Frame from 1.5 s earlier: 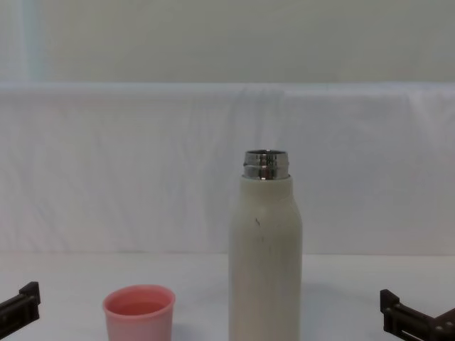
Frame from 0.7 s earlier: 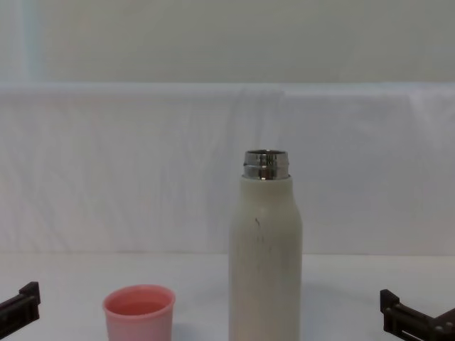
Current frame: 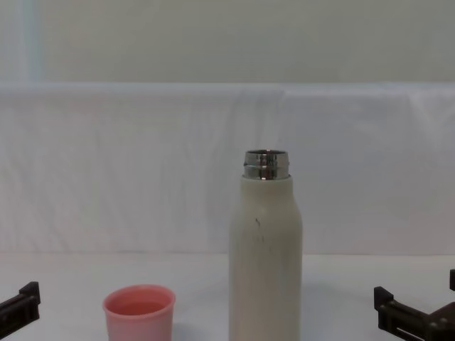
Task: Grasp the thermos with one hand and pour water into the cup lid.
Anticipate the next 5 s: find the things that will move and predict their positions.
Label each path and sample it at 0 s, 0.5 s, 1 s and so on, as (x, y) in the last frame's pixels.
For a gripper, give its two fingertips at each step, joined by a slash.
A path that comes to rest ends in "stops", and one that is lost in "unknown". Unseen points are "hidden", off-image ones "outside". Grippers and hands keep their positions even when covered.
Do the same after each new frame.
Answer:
robot's right gripper: (377, 287)/(450, 274) (380, 291)/(451, 270) (336, 293)/(401, 275) (285, 298)/(348, 282) (261, 290)/(323, 276) (247, 287)/(309, 274) (237, 284)/(298, 271) (233, 284)/(294, 272) (227, 282)/(287, 271) (223, 274)/(283, 265) (219, 275)/(278, 264)

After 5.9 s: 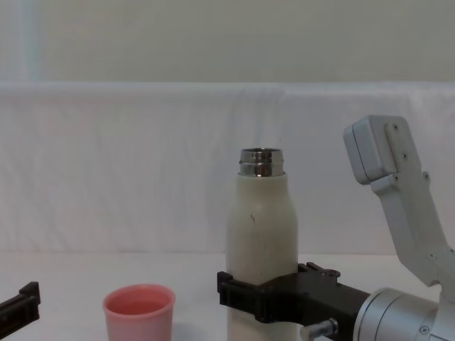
white thermos bottle: (262, 267) (276, 254) (283, 239) (275, 232) (263, 242) (259, 249) (255, 256) (253, 259) stops
robot's right gripper: (220, 275)/(277, 265) (228, 267)/(285, 255) (248, 247)/(305, 224) (237, 247)/(289, 210) (235, 265)/(277, 216) (235, 275)/(266, 219) (244, 281)/(269, 222) (245, 284)/(265, 223) (248, 287)/(265, 226) (249, 288)/(262, 226) (249, 284)/(260, 222)

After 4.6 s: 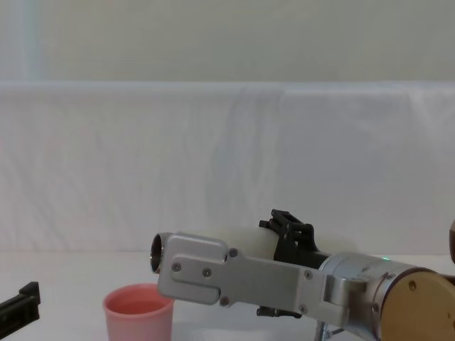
white thermos bottle: (255, 263) (253, 259) (251, 259) (250, 259) (249, 260) (249, 259) (251, 256) (251, 253) (250, 251) stops
robot's right gripper: (250, 288)/(262, 225) (249, 284)/(259, 222) (247, 283)/(256, 220) (248, 284)/(256, 221) (246, 285)/(253, 223) (245, 283)/(250, 221) (248, 281)/(252, 218) (248, 277)/(252, 214) (246, 275)/(249, 213) stops

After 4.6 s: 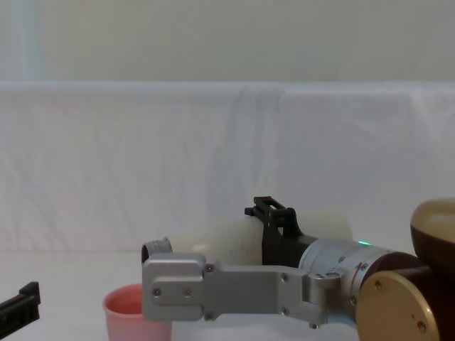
white thermos bottle: (248, 251) (248, 250) (249, 249) (248, 249) (248, 248) (248, 247) (249, 246) (249, 247) (252, 246) (260, 237) (290, 223)
robot's right gripper: (246, 274)/(248, 212) (247, 273)/(248, 211) (247, 272)/(248, 211) (246, 273)/(246, 211) (247, 271)/(247, 210) (247, 270)/(247, 208) (248, 268)/(247, 207) (248, 268)/(247, 207) (249, 270)/(248, 208) (250, 262)/(264, 200) (271, 246)/(306, 189)

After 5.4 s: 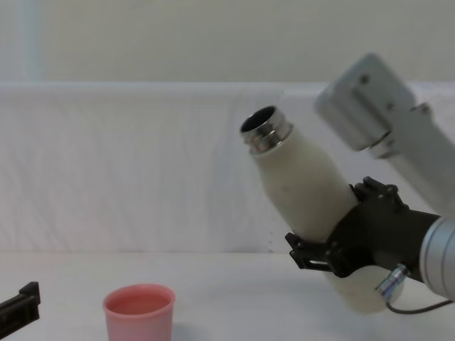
white thermos bottle: (324, 212) (324, 207) (304, 224) (292, 234) (281, 244) (270, 254) (272, 258) (273, 261) (274, 265) (275, 268) (276, 271)
robot's right gripper: (289, 234)/(338, 191) (284, 220)/(339, 199) (261, 227)/(315, 219) (242, 241)/(295, 234) (232, 251)/(285, 244) (228, 262)/(282, 250) (229, 265)/(283, 254) (230, 269)/(284, 257) (230, 272)/(284, 261) (231, 276)/(285, 265) (233, 283)/(287, 271)

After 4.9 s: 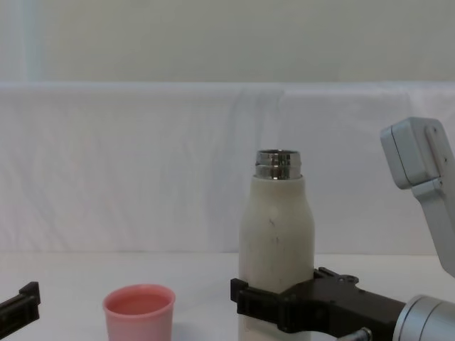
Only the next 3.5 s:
robot's right gripper: (232, 282)/(286, 270) (232, 283)/(288, 272) (231, 283)/(288, 271) (235, 285)/(292, 273) (244, 289)/(301, 277) (286, 300)/(343, 290) (298, 337)/(357, 324) outside/(337, 332)

